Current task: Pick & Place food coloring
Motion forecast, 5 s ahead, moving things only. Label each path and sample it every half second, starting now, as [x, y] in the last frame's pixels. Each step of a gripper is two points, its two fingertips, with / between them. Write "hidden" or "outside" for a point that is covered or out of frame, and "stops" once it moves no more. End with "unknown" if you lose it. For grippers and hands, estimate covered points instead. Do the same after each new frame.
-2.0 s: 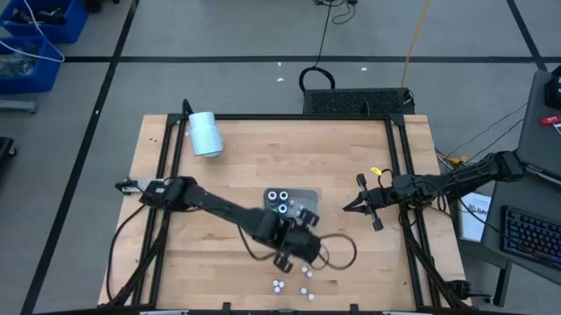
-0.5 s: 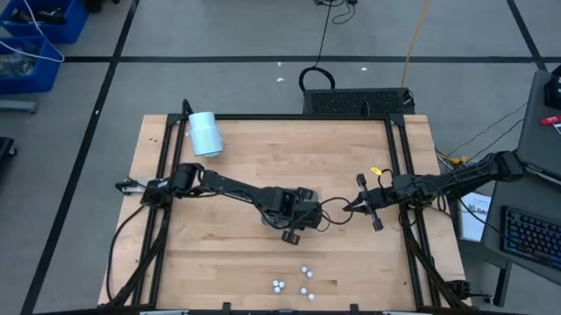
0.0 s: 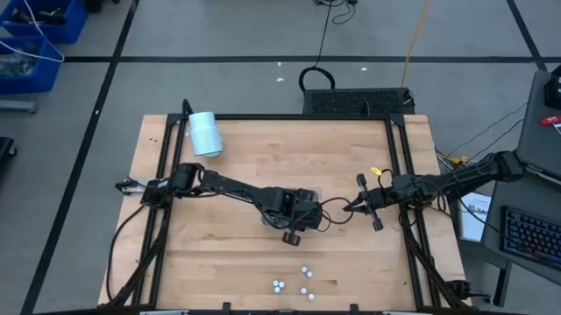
robot's left gripper: [309, 218]/[308, 222] [311, 216]/[309, 223] [294, 202]/[292, 211] [247, 189]/[247, 189] [235, 179]/[235, 179] [231, 185]/[231, 185] [220, 180]/[220, 180] stops
robot's right gripper: [343, 209]/[343, 209] [343, 209]/[343, 209] [343, 209]/[343, 209] [343, 208]/[343, 208] [343, 206]/[343, 206] [342, 206]/[342, 206] [341, 207]/[341, 207] [339, 201]/[339, 201] [327, 216]/[327, 216] [315, 247]/[315, 247] [313, 267]/[313, 267]

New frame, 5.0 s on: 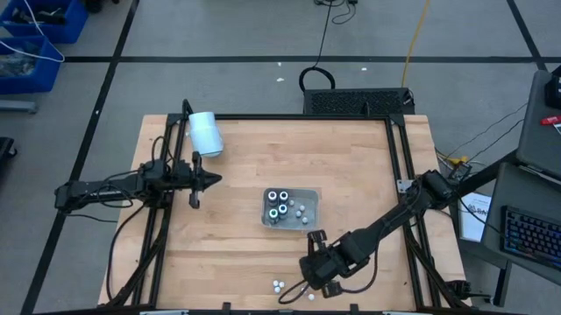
small white-capped food coloring bottle: hidden hidden hidden hidden hidden [309, 274] [309, 274] [309, 274] [309, 274] [312, 273] [312, 260]
robot's right gripper: [313, 267]/[313, 267] [306, 269]/[307, 260] [311, 276]/[312, 265] [309, 278]/[311, 267] [309, 277]/[310, 267] [308, 279]/[308, 270] [308, 279]/[309, 270] [308, 279]/[309, 270] [310, 278]/[310, 275] [312, 280]/[312, 277] [316, 272]/[316, 268]

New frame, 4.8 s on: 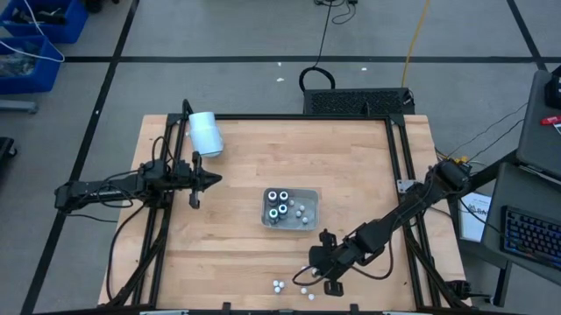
clear plastic tray of bottles: [290, 209] [290, 209] [290, 209] [290, 209] [291, 209] [294, 209] [298, 208] stops
small white-capped food coloring bottle: [315, 271] [309, 243] [303, 216] hidden hidden hidden hidden hidden hidden [312, 202] [312, 202]
robot's right gripper: [315, 275]/[315, 271] [317, 269]/[317, 266] [304, 228]/[304, 225] [303, 203]/[303, 200] [307, 200]/[308, 197] [309, 202]/[309, 199] [310, 202]/[311, 200] [313, 203]/[313, 200] [311, 205]/[313, 198] [308, 203]/[308, 196] [323, 211]/[323, 210]

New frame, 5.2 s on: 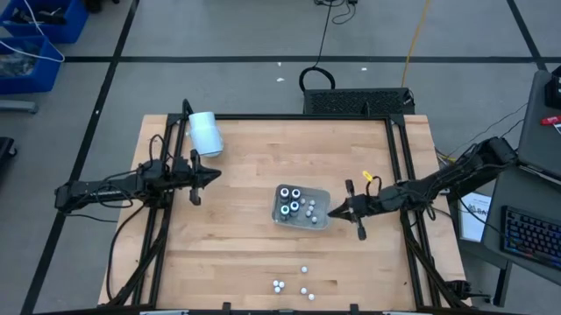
robot's left gripper: [222, 172]/[222, 173] [221, 186]/[221, 187] [257, 230]/[257, 231] [303, 259]/[301, 266] [314, 261]/[310, 275] [312, 264]/[307, 279] [311, 266]/[306, 279] [310, 261]/[305, 275] [310, 262]/[304, 276] [310, 260]/[304, 273] [309, 261]/[305, 271]
robot's right gripper: [327, 214]/[327, 214] [333, 220]/[333, 220] [334, 220]/[334, 220] [334, 220]/[334, 220] [335, 224]/[335, 224] stops

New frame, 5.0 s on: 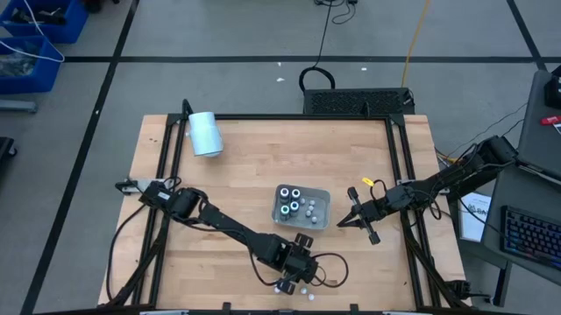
robot's left gripper: [309, 261]/[305, 271] [308, 265]/[307, 268] [314, 247]/[312, 251] [320, 203]/[319, 207] [319, 198]/[318, 201] [313, 207]/[312, 211] [311, 199]/[310, 203] [311, 199]/[310, 203] [311, 200]/[310, 206] [317, 207]/[314, 215] [249, 217]/[249, 218]

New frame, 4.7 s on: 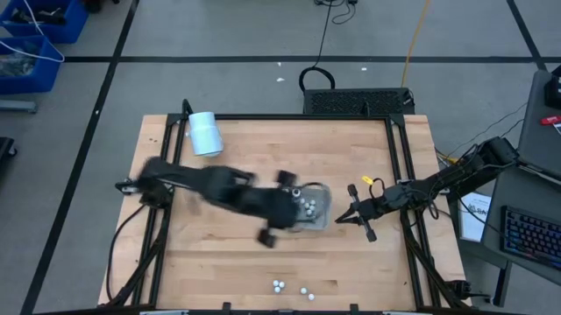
robot's left gripper: [300, 208]/[298, 215] [244, 223]/[244, 224] [232, 190]/[232, 190] [229, 190]/[229, 190] [229, 179]/[229, 181] stops
robot's right gripper: [335, 221]/[335, 221] [337, 224]/[337, 224] [335, 221]/[335, 221] [335, 221]/[335, 221] [332, 215]/[332, 215] [314, 249]/[314, 249] [296, 277]/[296, 277] [301, 309]/[301, 309] [297, 301]/[296, 291] [306, 306]/[306, 292] [308, 306]/[309, 293]

